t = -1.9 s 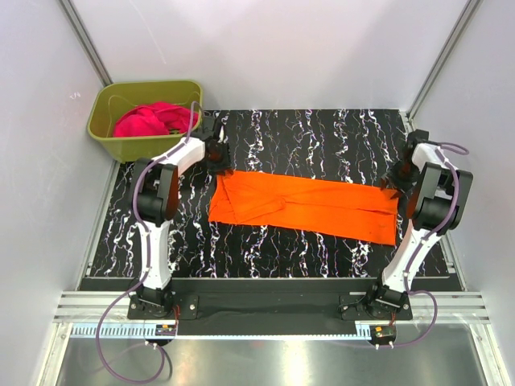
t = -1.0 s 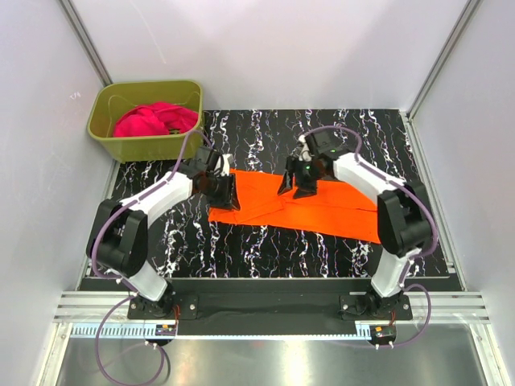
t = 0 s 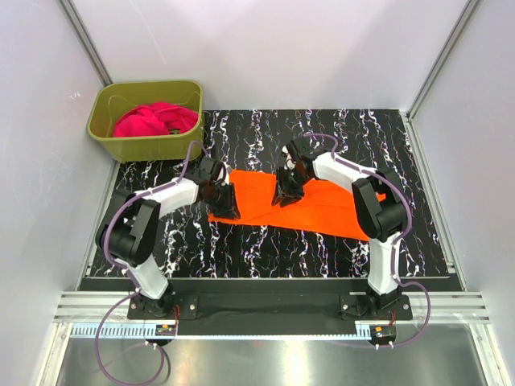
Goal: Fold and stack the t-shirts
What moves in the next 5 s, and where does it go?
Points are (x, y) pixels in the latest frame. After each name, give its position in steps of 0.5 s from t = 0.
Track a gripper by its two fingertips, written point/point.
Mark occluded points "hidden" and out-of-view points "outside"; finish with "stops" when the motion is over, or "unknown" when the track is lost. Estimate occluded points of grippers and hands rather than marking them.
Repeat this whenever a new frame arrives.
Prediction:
robot's left gripper: (234, 217)/(240, 216) (236, 217)/(239, 216) (239, 214)/(239, 214) (240, 212)/(240, 212) (240, 212)/(240, 212) (241, 193)/(241, 193) (236, 197)/(236, 197) (237, 191)/(237, 191) (236, 192)/(236, 192) (239, 183)/(239, 183) (241, 182)/(241, 182)
robot's right gripper: (273, 204)/(280, 206) (275, 204)/(278, 205) (277, 204)/(277, 204) (277, 204)/(284, 204) (280, 204)/(280, 204) (282, 200)/(282, 200) (282, 191)/(284, 191) (274, 191)/(285, 192) (276, 195)/(277, 196) (280, 193)/(280, 193) (287, 193)/(287, 193)

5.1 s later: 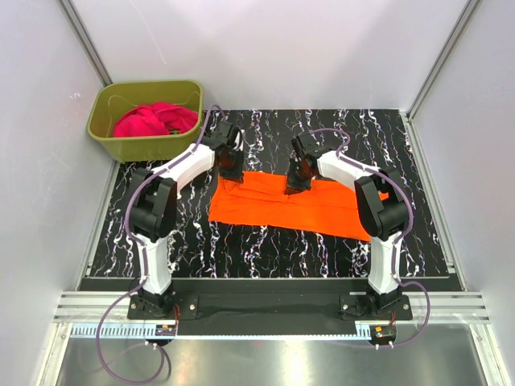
robot's left gripper: (242, 181)/(242, 181) (226, 181)/(243, 181) (232, 182)/(242, 181) (236, 180)/(248, 178) (240, 188)/(247, 186) (236, 194)/(236, 194) (232, 201)/(232, 201) (226, 203)/(230, 202) (241, 182)/(245, 181) (237, 190)/(247, 189) (239, 186)/(259, 177)
robot's right gripper: (287, 193)/(287, 193) (290, 194)/(290, 194) (289, 193)/(289, 193) (289, 193)/(289, 193) (289, 193)/(289, 193) (288, 194)/(288, 194) (286, 188)/(286, 188) (286, 195)/(294, 197) (275, 181)/(279, 182) (277, 200)/(286, 203) (299, 197)/(325, 201)

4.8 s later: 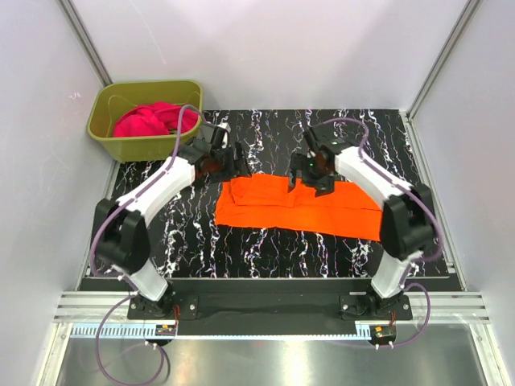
orange t-shirt: (307, 207) (308, 207) (304, 201) (300, 189) (302, 191) (290, 205) (280, 216) (280, 202) (279, 190) (273, 192) (267, 193)
robot's left gripper: (231, 180)/(250, 175) (247, 199)/(264, 185) (243, 184)/(261, 174) (248, 134)/(267, 132) (240, 119)/(262, 116) (247, 161)/(269, 158) (241, 172)/(263, 169) (253, 155)/(271, 151) (254, 148)/(271, 143) (248, 157)/(269, 155) (215, 250)/(235, 245)
robot's right gripper: (290, 191)/(315, 195) (311, 217)/(338, 221) (315, 213)/(342, 216) (314, 198)/(338, 196) (316, 199)/(340, 197) (291, 210)/(314, 215) (271, 212)/(295, 218) (302, 201)/(327, 208) (292, 210)/(313, 215) (278, 234)/(299, 236) (275, 231)/(297, 236)

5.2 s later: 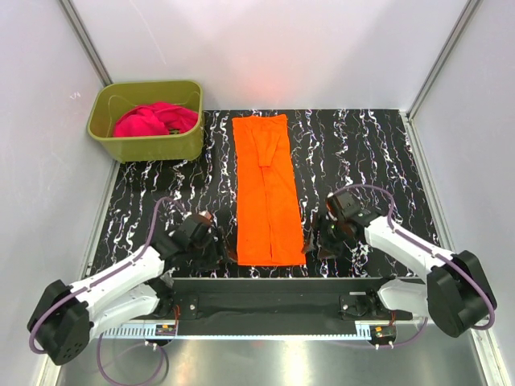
orange t-shirt: (267, 193) (267, 193) (267, 193) (266, 181) (264, 164) stops
robot's left gripper: (220, 266)/(236, 259) (235, 261)/(247, 254) (240, 261)/(240, 261) (242, 194)/(242, 194) (238, 172)/(238, 172) (235, 171)/(240, 167) (248, 175)/(256, 174) (248, 193)/(255, 192) (229, 209)/(243, 204) (235, 216)/(240, 202) (237, 213)/(239, 201)
robot's right gripper: (303, 251)/(317, 256) (302, 259)/(313, 264) (303, 263)/(303, 263) (297, 196)/(297, 196) (294, 166)/(294, 166) (288, 160)/(292, 164) (289, 177)/(297, 182) (281, 183)/(285, 186) (295, 191)/(309, 202) (290, 199)/(297, 210) (294, 197)/(299, 208)

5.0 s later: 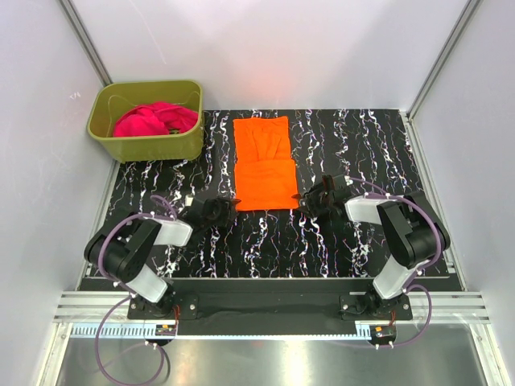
orange t-shirt: (265, 165) (267, 173) (269, 201) (273, 218) (273, 209) (271, 194) (277, 180) (280, 179) (276, 200) (268, 226) (269, 220)
robot's left gripper: (238, 213)/(239, 201) (238, 209)/(238, 209) (236, 243)/(236, 243) (233, 267)/(233, 267) (235, 241)/(235, 241) (234, 182)/(234, 182) (249, 153)/(249, 153) (237, 178)/(237, 178) (218, 231)/(218, 231) (213, 247)/(213, 247) (229, 201)/(229, 201)
robot's right gripper: (294, 197)/(298, 208) (296, 206)/(296, 206) (299, 240)/(299, 240) (304, 267)/(304, 267) (305, 264)/(305, 264) (302, 201)/(302, 201) (306, 183)/(306, 183) (305, 196)/(305, 196) (294, 250)/(294, 250) (295, 269)/(295, 269) (301, 236)/(301, 236)

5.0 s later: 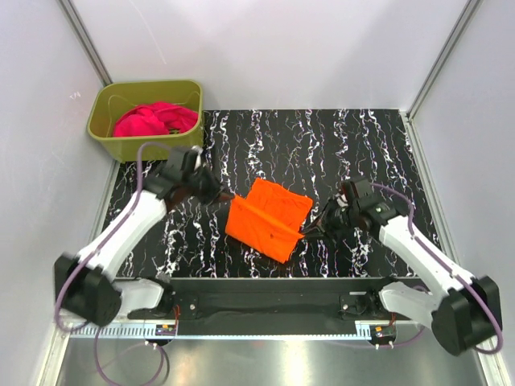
orange t-shirt: (269, 220) (274, 208) (278, 204) (278, 203) (279, 204) (279, 207) (280, 210) (280, 210) (280, 210) (278, 209) (276, 207)
robot's left gripper: (233, 195)/(233, 195) (256, 168)/(256, 168) (263, 163)/(264, 163) (240, 154)/(253, 151) (249, 174)/(264, 173) (245, 197)/(259, 194) (243, 191)/(257, 186) (251, 183)/(262, 181) (258, 184)/(266, 182) (260, 181)/(260, 181) (251, 177)/(251, 177)
robot's right gripper: (301, 235)/(301, 235) (309, 213)/(309, 213) (314, 204)/(315, 205) (330, 174)/(344, 189) (318, 198)/(332, 212) (312, 199)/(326, 215) (312, 194)/(325, 208) (307, 194)/(318, 204) (309, 196)/(317, 203) (313, 194)/(313, 194) (309, 191)/(309, 191)

